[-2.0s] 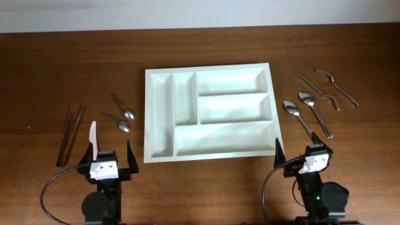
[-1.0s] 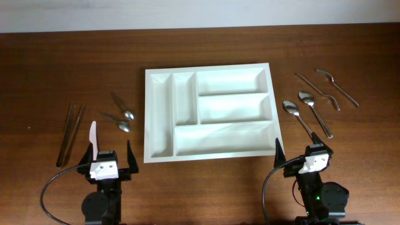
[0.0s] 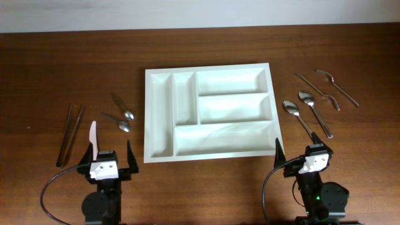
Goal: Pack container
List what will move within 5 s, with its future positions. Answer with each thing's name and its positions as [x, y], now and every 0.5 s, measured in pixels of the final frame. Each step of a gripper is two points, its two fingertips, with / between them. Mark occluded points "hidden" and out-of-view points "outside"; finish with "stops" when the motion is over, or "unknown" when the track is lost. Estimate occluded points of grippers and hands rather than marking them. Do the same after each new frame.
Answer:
large metal spoon: [301, 121] [301, 121] [301, 121] [301, 121] [301, 121] [301, 121] [301, 121] [301, 121] [300, 121] [300, 122] [310, 111]
robot's right gripper: [277, 139]/[310, 134] [277, 139]/[311, 134] [286, 136]/[319, 135] [318, 82]/[359, 87] [321, 71]/[353, 72] [307, 100]/[329, 95] [291, 114]/[304, 109] [292, 119]/[304, 114] [291, 122]/[300, 118] [293, 122]/[299, 119] [302, 106]/[302, 106]

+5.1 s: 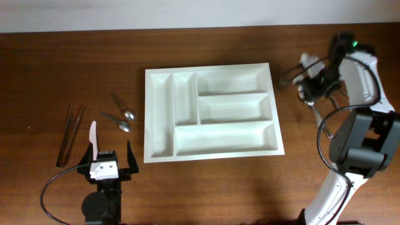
large metal spoon: [312, 109] [282, 77] [245, 96] [239, 111] [238, 112] [235, 113] stops
large metal spoon: [314, 112] [314, 112] [314, 112] [314, 112] [314, 112] [314, 112] [314, 112] [315, 111] [316, 106] [317, 102] [283, 91]
robot's right gripper: [306, 93]/[306, 93] [273, 74]/[273, 74] [238, 101]/[238, 101] [236, 112]/[236, 112] [234, 115]/[235, 95] [272, 92]/[287, 82] [318, 95]/[330, 92] [309, 112]/[321, 108] [310, 117]/[315, 115] [318, 101]/[318, 101] [264, 76]/[264, 76]

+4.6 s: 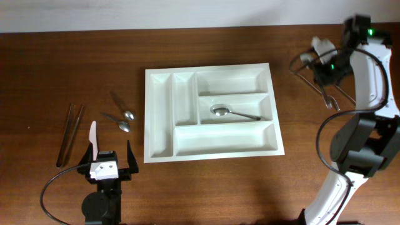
large metal spoon: [317, 79] [270, 95] [235, 108] [235, 111] stops
metal fork: [320, 92] [320, 92] [320, 92] [320, 92] [320, 92] [320, 92] [320, 92] [320, 92] [315, 70] [289, 59] [243, 64]
robot's right gripper: [315, 81]/[316, 81] [247, 83]/[247, 83] [239, 110]/[239, 110] [237, 108]/[240, 89] [296, 80]/[314, 68] [321, 84]/[338, 77] [315, 94]/[329, 88] [315, 96]/[325, 92] [319, 89]/[319, 89] [276, 51]/[276, 51] [244, 66]/[244, 66]

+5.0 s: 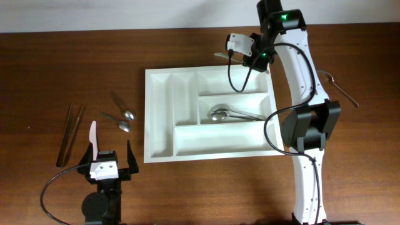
metal fork: [244, 63] [238, 73] [232, 84] stops
metal fork: [337, 86] [337, 86] [337, 86] [337, 86] [337, 86] [337, 86] [335, 87] [288, 77] [241, 69] [234, 83] [230, 92]
robot's right gripper: [244, 65]/[244, 65] [237, 75]/[237, 75] [235, 79]/[236, 70] [297, 69]/[310, 57] [351, 74]/[369, 68] [330, 92]/[345, 86] [335, 88]/[335, 88] [299, 51]/[299, 51] [237, 70]/[237, 70] [234, 86]/[235, 78] [243, 66]/[261, 46]

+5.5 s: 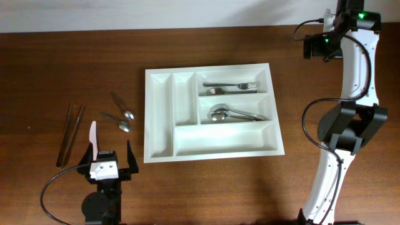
robot's left gripper: [92, 145]/[126, 141] [91, 144]/[126, 140] [68, 128]/[110, 124] [69, 75]/[110, 81] [73, 110]/[102, 94] [84, 117]/[110, 102] [98, 130]/[115, 108] [103, 127]/[119, 105] [90, 112]/[111, 92] [103, 121]/[124, 103] [118, 123]/[134, 108]

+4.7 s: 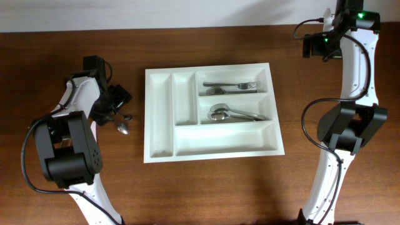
small metal teaspoon: [116, 122] [119, 121] [121, 116] [112, 104] [135, 75] [161, 84] [183, 95] [184, 109] stops
robot's left gripper: [108, 121]/[127, 103] [119, 122]/[133, 110] [121, 117]/[122, 116] [109, 104]/[109, 104] [143, 65]/[143, 65] [177, 74]/[177, 74] [174, 87]/[192, 82] [146, 104]/[165, 94] [128, 110]/[141, 96] [130, 112]/[136, 102] [133, 118]/[139, 107]

